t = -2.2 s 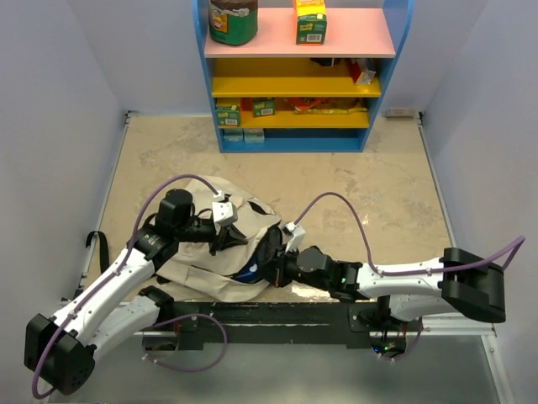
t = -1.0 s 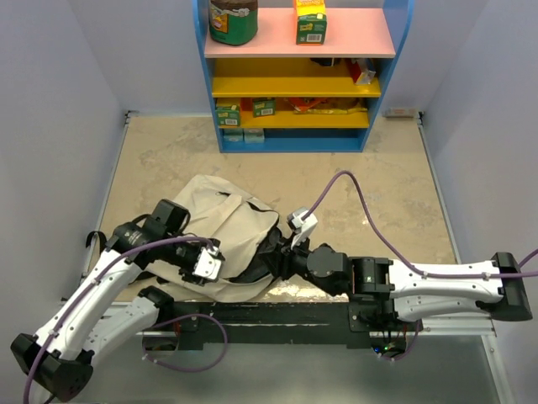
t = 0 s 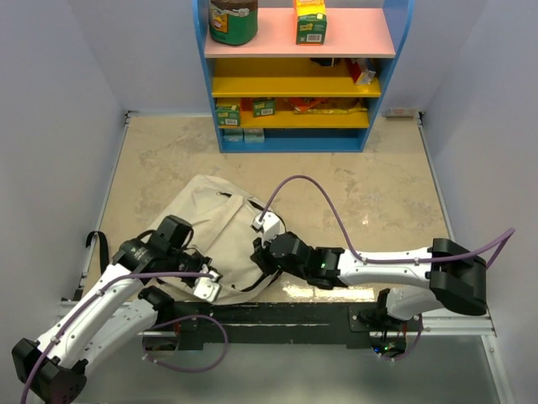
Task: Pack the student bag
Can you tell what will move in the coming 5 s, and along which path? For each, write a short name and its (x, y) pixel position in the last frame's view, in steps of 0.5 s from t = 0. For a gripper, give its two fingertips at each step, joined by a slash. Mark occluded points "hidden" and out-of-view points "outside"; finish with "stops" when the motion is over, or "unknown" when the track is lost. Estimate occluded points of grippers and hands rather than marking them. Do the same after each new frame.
robot's left gripper: (222, 277)/(222, 277) (227, 285)/(218, 297) (226, 285)/(222, 291) (223, 281)/(223, 281) (220, 266)/(220, 266) (217, 275)/(217, 275) (219, 273)/(219, 274) (220, 271)/(220, 271) (221, 268)/(221, 268) (223, 266)/(223, 266) (225, 262)/(225, 262)
robot's right gripper: (251, 257)/(252, 256) (250, 260)/(256, 254) (251, 260)/(254, 256) (238, 255)/(241, 251) (227, 276)/(232, 268) (228, 263)/(234, 254) (226, 270)/(231, 262) (228, 268)/(229, 268) (239, 264)/(239, 264) (234, 266)/(241, 258) (230, 272)/(236, 265)

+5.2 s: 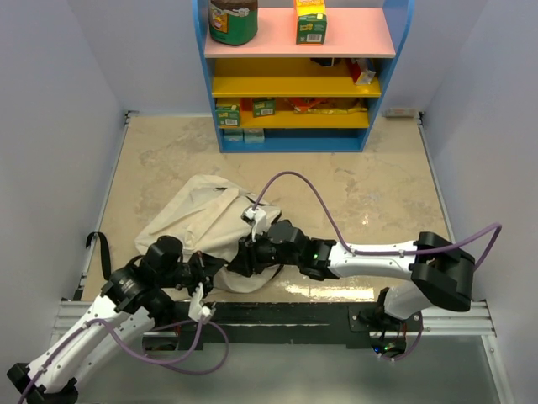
robot's left gripper: (224, 261)/(224, 261) (228, 256)/(228, 256) (229, 250)/(229, 251) stops
robot's right gripper: (228, 266)/(234, 260) (234, 263)/(240, 258) (236, 265)/(238, 264) (248, 279)/(249, 278) (241, 251)/(254, 244) (236, 243)/(244, 238) (234, 247)/(241, 242) (230, 256)/(239, 251) (233, 253)/(234, 252) (243, 253)/(243, 253) (254, 251)/(255, 251)

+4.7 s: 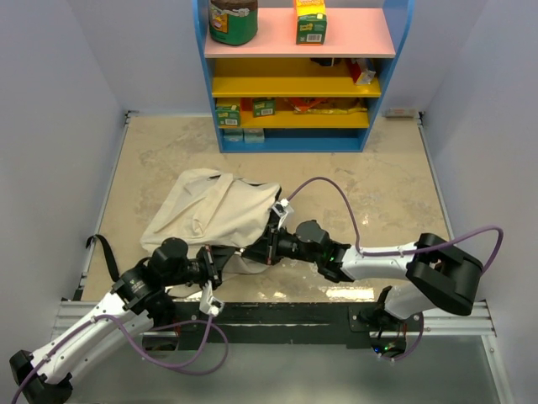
robot's left gripper: (233, 248)/(233, 248) (230, 247)/(230, 247) (230, 246)/(230, 246) (230, 247)/(230, 247) (229, 247)/(229, 247) (228, 248)/(228, 248) (230, 248)/(230, 248) (229, 248)/(229, 248) (228, 239)/(225, 244) (251, 230)/(248, 245) (259, 233)/(258, 243)
robot's right gripper: (243, 253)/(244, 252) (257, 252)/(258, 252) (245, 241)/(248, 238) (236, 246)/(245, 241) (232, 249)/(240, 246) (235, 247)/(235, 247) (248, 245)/(248, 245) (260, 233)/(260, 233) (265, 225)/(265, 225) stops

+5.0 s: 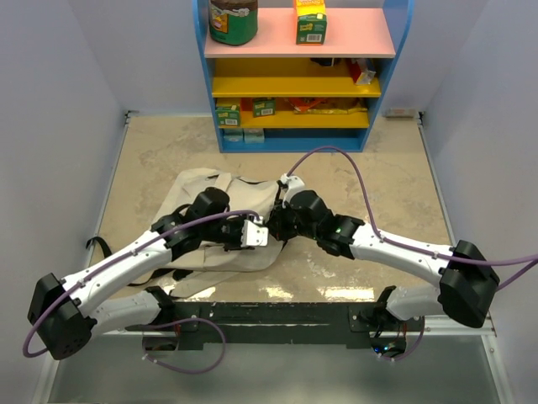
beige backpack: (220, 222) (220, 222) (220, 224) (225, 225) (242, 227) (246, 234) (243, 236) (242, 237) (242, 237) (243, 239) (245, 242)
robot's left gripper: (259, 233)/(258, 243) (259, 242)/(259, 242) (257, 257)/(257, 257) (256, 263)/(256, 263) (277, 258)/(277, 258) (285, 265)/(280, 274) (310, 255)/(309, 262) (304, 251)/(303, 262) (303, 256)/(302, 261) (306, 271)/(306, 271) (301, 290)/(301, 290)
robot's right gripper: (265, 227)/(265, 227) (265, 230)/(265, 230) (273, 225)/(273, 225) (292, 203)/(292, 203) (318, 192)/(318, 192) (307, 220)/(307, 220) (306, 232)/(306, 232) (307, 234)/(307, 234) (309, 233)/(309, 233) (313, 234)/(313, 234) (320, 225)/(320, 225)

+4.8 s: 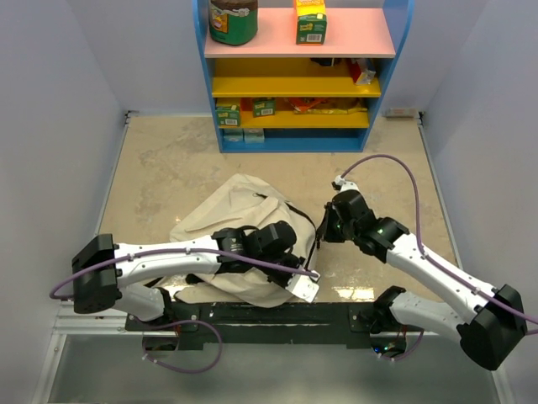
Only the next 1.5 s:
beige backpack: (245, 242) (246, 243) (255, 230) (264, 222)
robot's left gripper: (303, 283)/(303, 283) (298, 294)/(298, 294) (301, 306)/(289, 314) (294, 186)/(285, 221)
robot's right gripper: (319, 230)/(319, 230) (314, 219)/(314, 219) (309, 177)/(309, 177) (332, 172)/(334, 173)

